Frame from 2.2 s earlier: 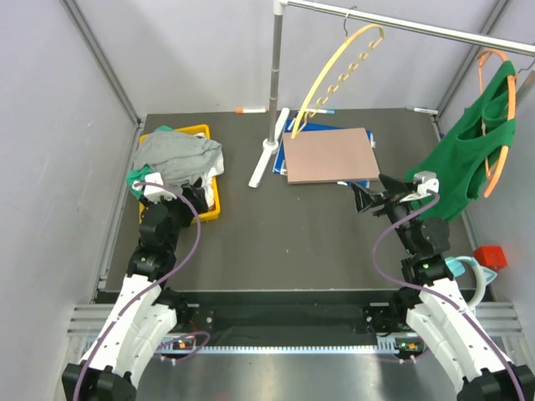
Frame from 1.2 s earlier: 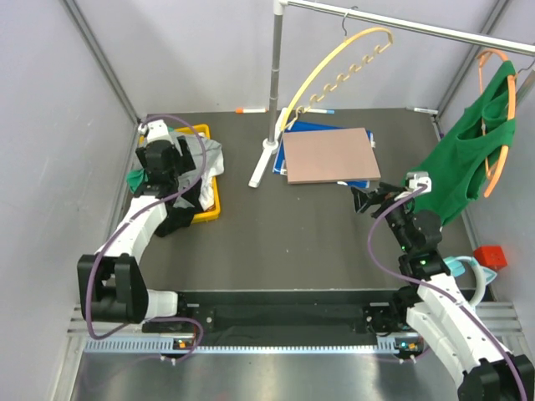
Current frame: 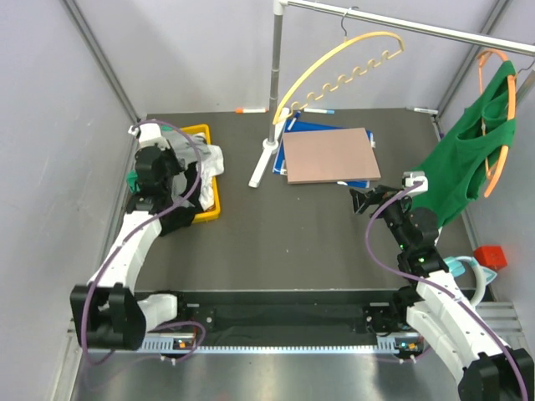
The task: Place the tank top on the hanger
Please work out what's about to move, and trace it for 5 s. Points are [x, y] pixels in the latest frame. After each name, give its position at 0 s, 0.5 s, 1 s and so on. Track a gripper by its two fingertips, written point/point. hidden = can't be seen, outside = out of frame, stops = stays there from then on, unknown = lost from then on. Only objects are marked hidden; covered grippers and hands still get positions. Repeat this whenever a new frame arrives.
grey tank top: [174, 159] [178, 148] [216, 138] [273, 169] [290, 199] [288, 214] [288, 211] [291, 209] [291, 209] [293, 208] [297, 208]
robot's left gripper: [171, 153]/[171, 153] [159, 99]/[159, 99] [211, 79]/[211, 79] [264, 101]/[264, 101] [273, 185]/[273, 185] [287, 177]/[287, 177] [259, 171]/[282, 175] [221, 193]/[248, 195] [217, 199]/[243, 201] [226, 205]/[251, 209] [239, 214]/[260, 219]
robot's right gripper: [351, 188]/[378, 186] [351, 189]/[377, 186] [350, 191]/[376, 188] [350, 192]/[376, 189] [345, 193]/[370, 189] [315, 212]/[336, 203] [274, 236]/[293, 222] [249, 236]/[270, 225] [255, 232]/[272, 225] [275, 227]/[276, 227] [301, 222]/[301, 221]

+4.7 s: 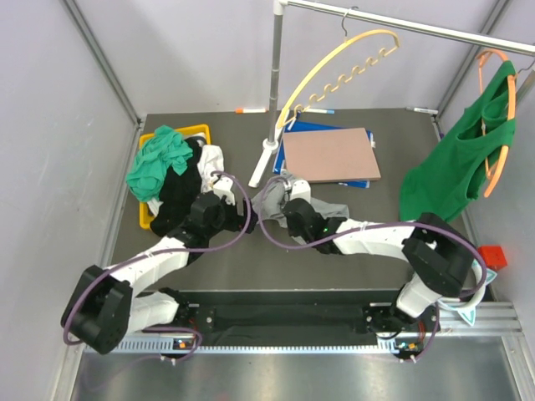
grey tank top: [295, 208] [298, 209] [299, 209] [297, 191] [295, 212] [296, 221] stops
robot's left gripper: [235, 211]/[258, 216] [242, 216]/[260, 220] [260, 221]/[260, 221] [240, 148]/[240, 148] [252, 176]/[252, 176] [258, 205]/[258, 205] [258, 214]/[258, 214] stops
robot's right gripper: [291, 219]/[292, 219] [304, 220]/[304, 220] [307, 218]/[307, 218] [328, 176]/[329, 176] [333, 190]/[349, 188] [325, 168]/[356, 165] [300, 90]/[336, 91] [306, 79]/[339, 83] [326, 89]/[344, 91] [345, 92]/[348, 92] [346, 88]/[349, 87]

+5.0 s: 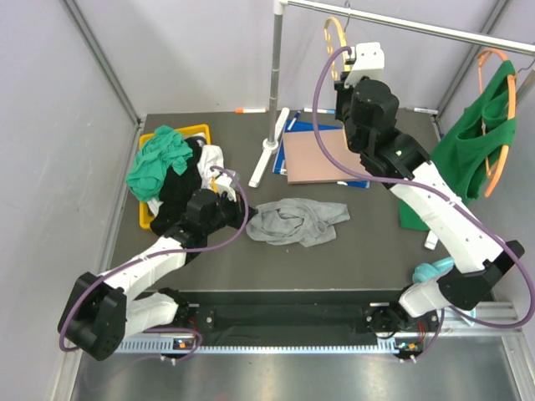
grey tank top: [296, 221] [296, 221] [296, 221] [295, 221] [293, 221] [286, 216] stops
yellow hanger: [340, 76] [349, 64] [336, 120] [321, 175] [308, 218] [308, 224] [307, 223] [305, 222] [299, 224] [298, 221] [288, 222]
robot's left gripper: [257, 210]/[257, 210] [257, 211]/[257, 211] [256, 210]/[256, 210] [252, 206]/[252, 206] [241, 188]/[241, 188] [223, 182]/[223, 182] [227, 185]/[227, 185] [226, 188]/[226, 188] [227, 188]/[227, 188] [228, 187]/[228, 187] [234, 179]/[234, 179]
robot's right gripper: [347, 88]/[349, 87] [354, 82]/[357, 82] [338, 129]/[341, 128] [331, 196]/[334, 194] [327, 223]/[328, 221] [329, 227]/[331, 225] [329, 226]/[330, 224] [328, 225]/[330, 223] [321, 226]/[322, 224] [319, 227]/[320, 226] [312, 229]/[313, 227]

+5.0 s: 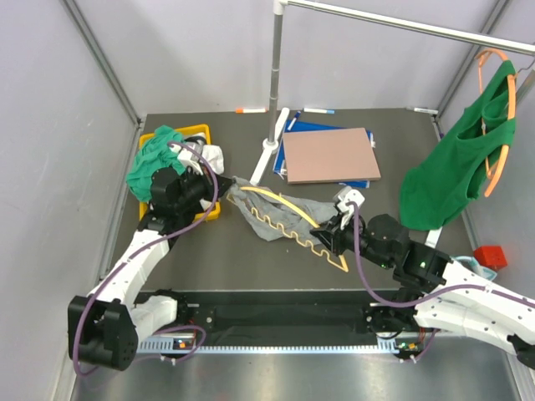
yellow hanger: [288, 222] [281, 224] [286, 217] [291, 214] [287, 209] [277, 211] [269, 215] [262, 223] stops
robot's left gripper: [234, 179]/[234, 179] [240, 176]/[240, 176] [262, 173]/[262, 173] [245, 167]/[264, 173] [260, 173]/[277, 189] [267, 173]/[285, 188] [274, 179]/[275, 180] [264, 190]/[264, 190] [260, 194]/[260, 194] stops
robot's right gripper: [312, 229]/[313, 227] [305, 232]/[306, 230] [306, 223]/[307, 222] [311, 222]/[313, 220] [306, 218]/[307, 217] [299, 218]/[300, 217] [293, 220]/[295, 219] [287, 226]/[291, 223] [297, 208]/[317, 198] [302, 213]/[316, 209] [307, 208]/[308, 208]

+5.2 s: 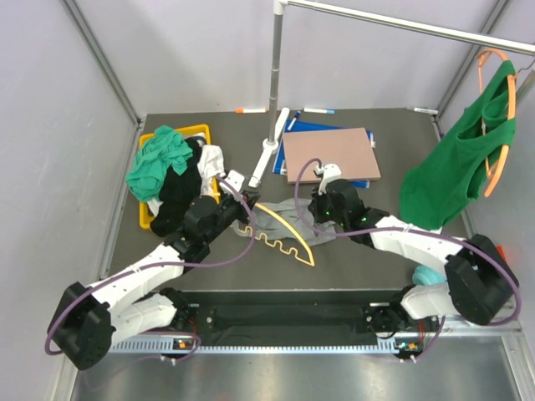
grey tank top: [286, 220] [282, 217] [280, 215] [279, 214] [281, 216] [281, 217] [281, 217] [283, 217] [283, 217] [287, 215] [311, 203]
yellow hanger: [258, 223] [246, 210] [241, 203] [239, 200] [248, 204] [255, 205] [257, 203] [262, 207] [265, 208] [284, 205] [330, 186]
robot's left gripper: [259, 193]/[259, 193] [243, 180]/[243, 180] [232, 168]/[232, 168] [234, 171]/[234, 171] [242, 173]/[242, 173] [247, 177]/[247, 177] [247, 170]/[247, 170] [259, 175]/[259, 175] [261, 177]/[261, 177] [247, 163]/[268, 177] [226, 182]/[250, 186]
robot's right gripper: [310, 206]/[310, 206] [322, 216]/[322, 216] [320, 222]/[320, 222] [310, 221]/[310, 221] [276, 216]/[276, 216] [261, 207]/[265, 204] [279, 211]/[300, 193] [285, 222]/[305, 206] [287, 220]/[288, 218] [303, 216]/[305, 215] [349, 203]/[351, 202]

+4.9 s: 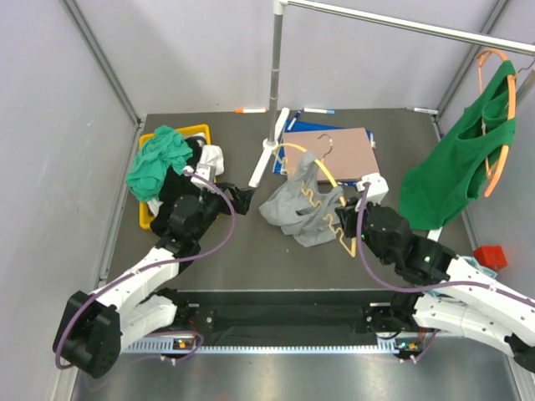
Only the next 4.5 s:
grey tank top: [303, 206] [344, 188] [380, 173] [376, 171] [377, 170] [384, 170] [385, 169] [386, 170] [389, 169] [390, 169]
yellow hanger: [318, 192] [378, 161] [423, 127] [426, 108] [428, 104] [438, 107] [441, 109] [440, 110] [434, 110] [431, 108]
robot's left gripper: [228, 183]/[252, 188] [223, 182]/[248, 184] [223, 183]/[248, 184] [222, 181]/[246, 183] [221, 180]/[245, 182] [221, 181]/[246, 183] [220, 182]/[245, 184] [216, 183]/[241, 183] stops
robot's right gripper: [338, 207]/[341, 206] [390, 183]/[393, 183] [436, 154]/[439, 154] [435, 120]/[438, 120] [444, 112]/[448, 112] [447, 126]/[450, 126] [432, 126]/[476, 136] [415, 114]/[460, 112] [295, 184]/[324, 167] [308, 208]/[335, 198]

